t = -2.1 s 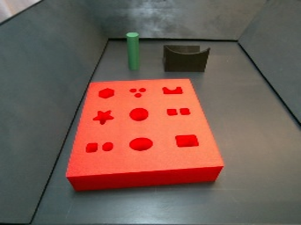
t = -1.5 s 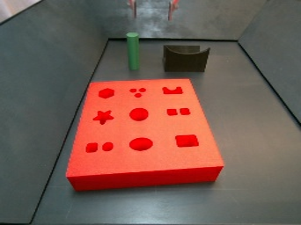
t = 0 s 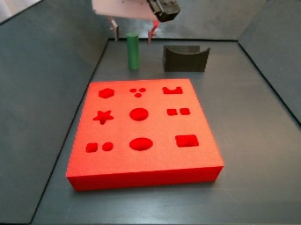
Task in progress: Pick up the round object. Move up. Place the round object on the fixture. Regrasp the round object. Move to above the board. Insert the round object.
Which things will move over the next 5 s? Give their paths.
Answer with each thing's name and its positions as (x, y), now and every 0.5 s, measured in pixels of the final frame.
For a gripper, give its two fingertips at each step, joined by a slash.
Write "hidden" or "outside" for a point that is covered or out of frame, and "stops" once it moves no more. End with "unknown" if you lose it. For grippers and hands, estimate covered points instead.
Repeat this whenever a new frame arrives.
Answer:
green cylinder: (133, 51) (130, 51) (129, 49) (130, 47) (130, 43) (130, 30) (133, 20) (138, 11) (144, 8) (151, 8) (162, 8)
gripper: (148, 45)/(120, 42) (136, 50)/(124, 49) (138, 49)/(126, 48) (139, 49)/(126, 48) (138, 42)/(125, 41) (138, 30)/(125, 29) (138, 15)/(124, 14) (144, 4)/(129, 4) (154, 2)/(138, 2) (161, 2)/(145, 3) (169, 4)/(154, 5)

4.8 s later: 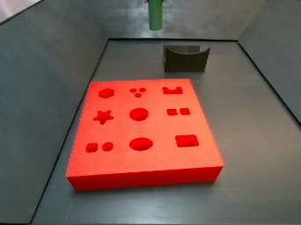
green cylinder: (155, 8) (172, 9) (183, 14) (185, 25) (187, 36) (189, 42) (189, 46) stops
gripper: (165, 2)/(149, 3) (180, 6)/(165, 7) (198, 6)/(183, 7) (200, 7)/(185, 7) (196, 32)/(183, 32) (195, 50)/(182, 49) (202, 55)/(175, 54) (207, 36)/(177, 35) (211, 17)/(179, 16) (216, 2)/outside (215, 3)/outside

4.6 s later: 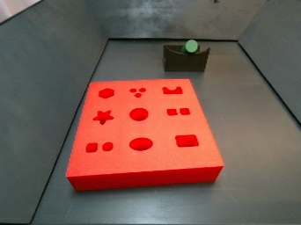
green cylinder: (190, 47) (190, 47) (190, 47) (190, 47) (190, 47) (190, 47) (190, 47) (190, 47) (190, 47) (190, 45) (190, 36)
gripper: (216, 2)/outside (215, 3)/outside (213, 1)/outside outside outside outside outside (202, 20)/(172, 20) (199, 39)/(171, 40) (198, 50)/(171, 50) (191, 49)/(179, 49)

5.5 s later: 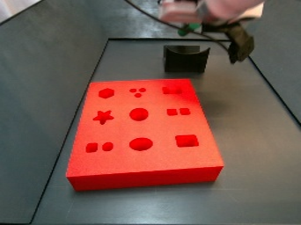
green cylinder: (190, 27) (193, 6) hidden hidden hidden hidden hidden (147, 0) (140, 1) (144, 9) (155, 33)
gripper: (196, 28)/(183, 28) (202, 5)/(188, 4) outside outside outside outside outside outside outside outside (171, 27)/(143, 26)

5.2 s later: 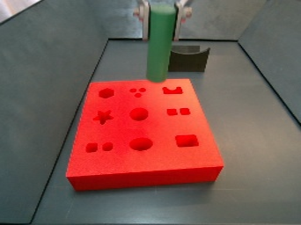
green cylinder: (160, 43) (150, 67) (142, 78) (139, 83) (137, 88) (136, 90) stops
gripper: (174, 39)/(148, 39) (162, 62)/(139, 63) (153, 74)/(130, 76) (151, 77)/(129, 79) (149, 83)/(127, 85) (147, 85)/(126, 87) stops

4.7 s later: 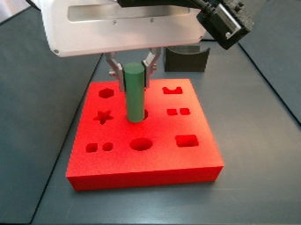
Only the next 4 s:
green cylinder: (135, 93) (136, 91) (137, 91) (138, 90) (134, 94) (130, 97) (132, 98) (136, 99) (137, 97)
red board with shaped holes: (142, 131) (142, 131) (142, 131) (142, 131) (139, 134) (136, 134) (137, 134) (141, 131) (141, 125)
gripper: (146, 86)/(125, 90) (147, 84)/(126, 88) (147, 84)/(127, 88) (147, 83)/(128, 89) (142, 88)/(122, 95) (138, 88)/(121, 98) (139, 90)/(123, 100) (143, 90)/(128, 100) (143, 89)/(129, 99)

